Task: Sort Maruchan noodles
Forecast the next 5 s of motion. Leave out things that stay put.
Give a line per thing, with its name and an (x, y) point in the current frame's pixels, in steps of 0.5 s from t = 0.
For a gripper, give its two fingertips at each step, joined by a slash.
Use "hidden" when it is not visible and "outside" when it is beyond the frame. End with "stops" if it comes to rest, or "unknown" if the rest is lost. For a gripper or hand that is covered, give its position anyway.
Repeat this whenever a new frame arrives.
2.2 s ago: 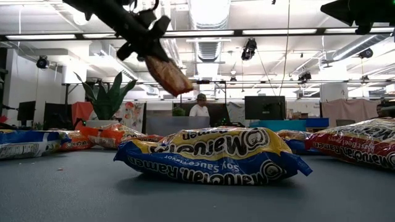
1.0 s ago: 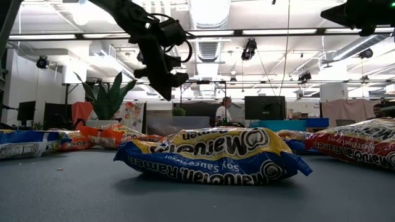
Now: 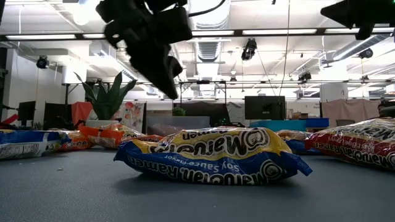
blue and yellow soy sauce ramen packet: (297, 142) (297, 142) (297, 142) (297, 142) hidden hidden hidden hidden (244, 138) (244, 135) (241, 129)
orange and yellow ramen packet: (223, 140) (223, 140) (223, 140) (223, 140) (215, 140) (205, 141) stops
robot's left gripper: (173, 95)/(173, 95) (171, 80)/(171, 80) (177, 81)/(177, 81) (181, 73)/(181, 73) (174, 88)/(174, 88) (188, 72)/(188, 72) (209, 105)/(209, 105) (211, 128)/(211, 128) (205, 145)/(205, 145) stops
robot's right gripper: (319, 12)/(319, 12) (306, 9)/(306, 9) (287, 43)/(287, 43) (322, 111)/(322, 111) (306, 134)/(306, 134) (227, 111)/(227, 111) (263, 100)/(263, 100) (275, 114)/(275, 114) (263, 122)/(273, 130) (235, 123)/(247, 139) (229, 130)/(236, 140)

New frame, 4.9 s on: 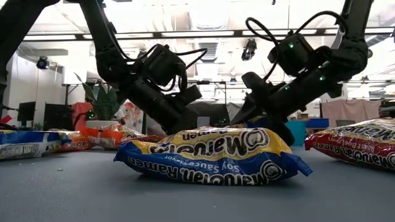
blue and yellow soy sauce ramen packet: (243, 133) (231, 114) (218, 83) (210, 64) (208, 65) (207, 69) (213, 59) (194, 40) (69, 7) hidden hidden
robot's left gripper: (207, 148)/(207, 148) (210, 116)/(210, 116) (180, 48)/(179, 46) (181, 60)/(174, 43) (201, 64)/(197, 48) (199, 59)/(198, 56) (200, 54)/(200, 51) (191, 25)/(189, 21) outside outside outside
robot's right gripper: (228, 127)/(236, 140) (228, 119)/(232, 124) (222, 75)/(223, 78) (214, 64)/(214, 65) (214, 70)/(214, 70) (214, 71)/(214, 71) (215, 51)/(216, 57) outside/(244, 7) outside/(249, 4) stops

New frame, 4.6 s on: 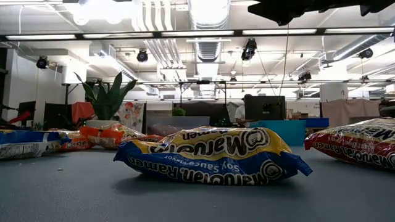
robot's left gripper: outside outside outside outside outside outside (54, 6)/outside (112, 23)/(110, 24) (136, 83)/(136, 83) (119, 119)/(119, 119) (119, 127)/(119, 127)
robot's right gripper: outside/(250, 4) outside/(250, 4) outside/(250, 4) outside/(250, 5) outside/(250, 6) outside/(250, 6) outside/(250, 7) outside/(250, 6) (250, 5)/(250, 17) (238, 55)/(242, 59) (231, 50)/(232, 51)

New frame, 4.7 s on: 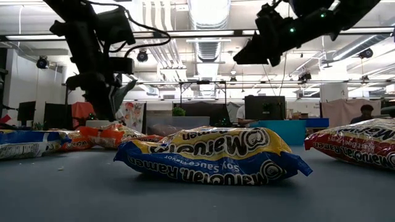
orange chicken ramen packet: (113, 136) (123, 136) (134, 137) (144, 137) (143, 137) (143, 136) (143, 135) (143, 134) (143, 130) (154, 115) (184, 82)
robot's left gripper: (113, 121)/(113, 121) (136, 127)/(136, 127) (136, 120)/(136, 120) (137, 117)/(137, 117) (129, 131)/(129, 131) (125, 141)/(125, 141) (127, 149)/(127, 149) (127, 149)/(127, 149) (125, 143)/(125, 143) (136, 87)/(136, 87) (144, 17)/(144, 17)
robot's right gripper: (233, 56)/(236, 58) (231, 51)/(231, 52) (219, 78)/(219, 78) (192, 97)/(192, 97) (179, 113)/(180, 114) (172, 109)/(182, 118) (158, 122)/(173, 135) (148, 122)/(157, 133) (151, 124)/(154, 127) (160, 93)/(162, 95) (200, 46)/(201, 48)

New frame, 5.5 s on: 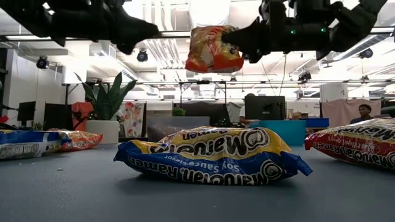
orange chicken ramen packet: (214, 49) (212, 46) (211, 44) (211, 44) (210, 44) (210, 47) (210, 52) (210, 57) (223, 66) (250, 87) (267, 104)
robot's left gripper: (158, 31)/(157, 29) (179, 47)/(173, 34) (193, 49)/(187, 33) (201, 53)/(197, 43) (200, 50)/(198, 46) (199, 53)/(197, 50) (200, 61)/(199, 58) (200, 63)/(199, 59) (199, 60)/(197, 51) (171, 33)/(166, 20) (165, 34)/(158, 20)
robot's right gripper: (223, 35)/(223, 37) (220, 28)/(220, 28) (220, 29)/(219, 30) (220, 29)/(219, 30) (220, 28)/(219, 30) (223, 23)/(224, 33) (213, 33)/(215, 44) (208, 50)/(208, 53) (218, 53)/(218, 54) (247, 78)/(247, 78) (266, 96)/(267, 96)

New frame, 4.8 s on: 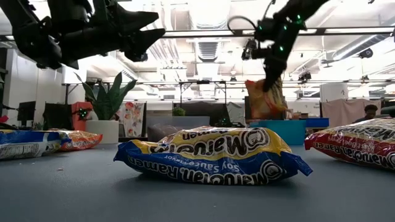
orange chicken ramen packet: (266, 101) (268, 108) (269, 116) (270, 123) (270, 127) stops
robot's left gripper: (163, 30)/(157, 17) (167, 36)/(161, 23) (169, 34)/(164, 21) (170, 34)/(165, 21) (170, 37)/(165, 25) (172, 65)/(169, 54) (162, 100)/(158, 95) (167, 103)/(163, 100) (181, 113)/(180, 113) (180, 137)/(180, 137) (174, 145)/(174, 145)
robot's right gripper: (264, 91)/(264, 91) (264, 101)/(265, 101) (268, 112)/(269, 111) (266, 107)/(268, 104) (256, 93)/(258, 95) (239, 84)/(239, 91) (228, 85)/(230, 91) (237, 95)/(242, 104) (240, 105)/(245, 114) (235, 103)/(248, 120) (211, 119)/(228, 143)

